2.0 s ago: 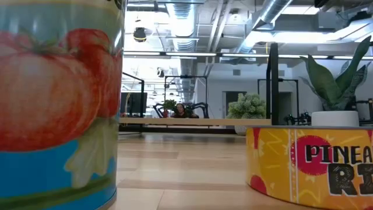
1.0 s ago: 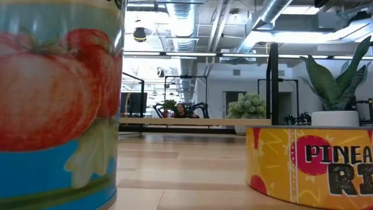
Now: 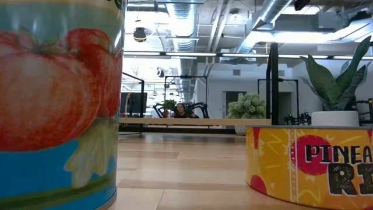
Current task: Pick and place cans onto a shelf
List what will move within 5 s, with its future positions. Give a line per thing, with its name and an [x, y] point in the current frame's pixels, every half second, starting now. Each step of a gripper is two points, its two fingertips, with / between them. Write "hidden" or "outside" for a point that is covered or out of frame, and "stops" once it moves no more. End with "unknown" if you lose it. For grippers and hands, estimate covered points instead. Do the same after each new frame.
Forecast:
robot's left gripper: [98, 52]/[98, 52] outside outside [131, 0]/[131, 0] [161, 15]/[161, 15] [139, 39]/[139, 39] [137, 42]/[137, 42] stops
robot's right gripper: outside outside outside outside outside outside outside outside outside outside [299, 4]/[299, 4]

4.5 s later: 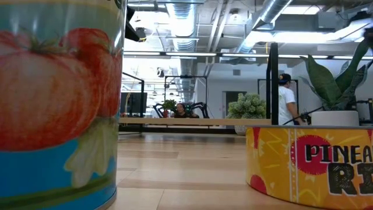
pink Saucy O's can: hidden [296, 44] [233, 18] [218, 49] [215, 93] [215, 97] [215, 99] [214, 103] [213, 107] stops
robot's left gripper: [138, 42]/[138, 42] [137, 42]/[137, 42] [136, 44]/[136, 44] [136, 44]/[136, 44] [136, 44]/[136, 44] [136, 44]/[136, 44] [136, 44]/[136, 44] [136, 44]/[136, 44] [132, 49]/[132, 49] [109, 42]/[109, 42] [58, 88]/[58, 88]
robot's right gripper: outside [299, 4]/[299, 4] outside [215, 54]/[215, 54] [211, 82]/[211, 83] [211, 89]/[211, 89] [213, 88]/[213, 89] [212, 88]/[212, 89] [233, 34]/[231, 40] [287, 53]/[283, 54] [316, 85]/[316, 82]

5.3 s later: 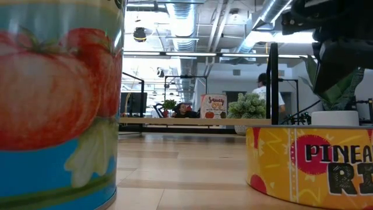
green peaches can: hidden [112, 127] [116, 127] [117, 127] [117, 127] [117, 127] [117, 127] [128, 118] [154, 96] [175, 93] [174, 105]
robot's left gripper: outside [123, 95]/[123, 95] [75, 73]/[75, 73] [91, 93]/[91, 93] [136, 97]/[134, 97] [131, 106]/[119, 105] [129, 116]/[117, 116] [128, 117]/[127, 117] [163, 84]/[163, 84] [177, 84]/[177, 84] [178, 101]/[178, 101]

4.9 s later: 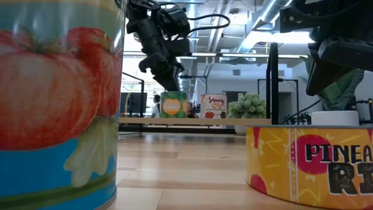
light green pears can: hidden hidden hidden hidden hidden hidden hidden hidden hidden [122, 91] [144, 97]
robot's left gripper: [177, 100]/[177, 100] [180, 98]/[179, 98] [153, 77]/[151, 75] [67, 46]/[61, 39] [27, 80]/[22, 77] [17, 80]/[11, 76] [17, 73]/[10, 69] [19, 83]/[14, 81] [69, 72]/[69, 72] [126, 62]/[126, 62] [150, 81]/[150, 81]
robot's right gripper: [309, 95]/[309, 92] [309, 95]/[308, 92] [313, 95]/[312, 92] [317, 94]/[317, 92] [310, 96]/[310, 94] [307, 98]/[308, 96] stops

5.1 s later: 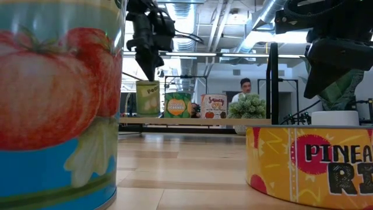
robot's left gripper: [150, 83]/[150, 83] [153, 88]/[152, 87] [149, 45]/[147, 40] outside outside outside outside outside outside outside outside
robot's right gripper: [307, 98]/[307, 95] [307, 98]/[308, 96] [307, 99]/[307, 96] [310, 98]/[310, 96] [310, 98]/[310, 96] [306, 99]/[307, 96] [294, 101]/[295, 99] stops

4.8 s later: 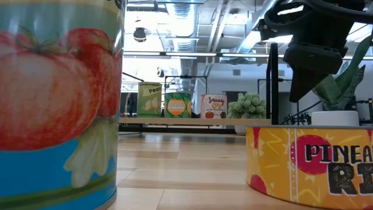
robot's left gripper: outside outside [22, 45]/[22, 45] [119, 54]/[119, 54] [135, 66]/[135, 66] [139, 80]/[139, 80] [139, 81]/[139, 81] [140, 82]/[139, 82] [133, 49]/[131, 47] [119, 82]/[117, 81] [125, 86]/[125, 86]
robot's right gripper: [291, 102]/[293, 99] [294, 103]/[295, 101] [296, 103]/[297, 100] [297, 103]/[298, 100] [298, 102]/[299, 100] [301, 102]/[302, 99] [304, 102]/[304, 99] [306, 101]/[306, 99] [308, 101]/[308, 99] [321, 100]/[321, 97] [321, 100]/[321, 98]

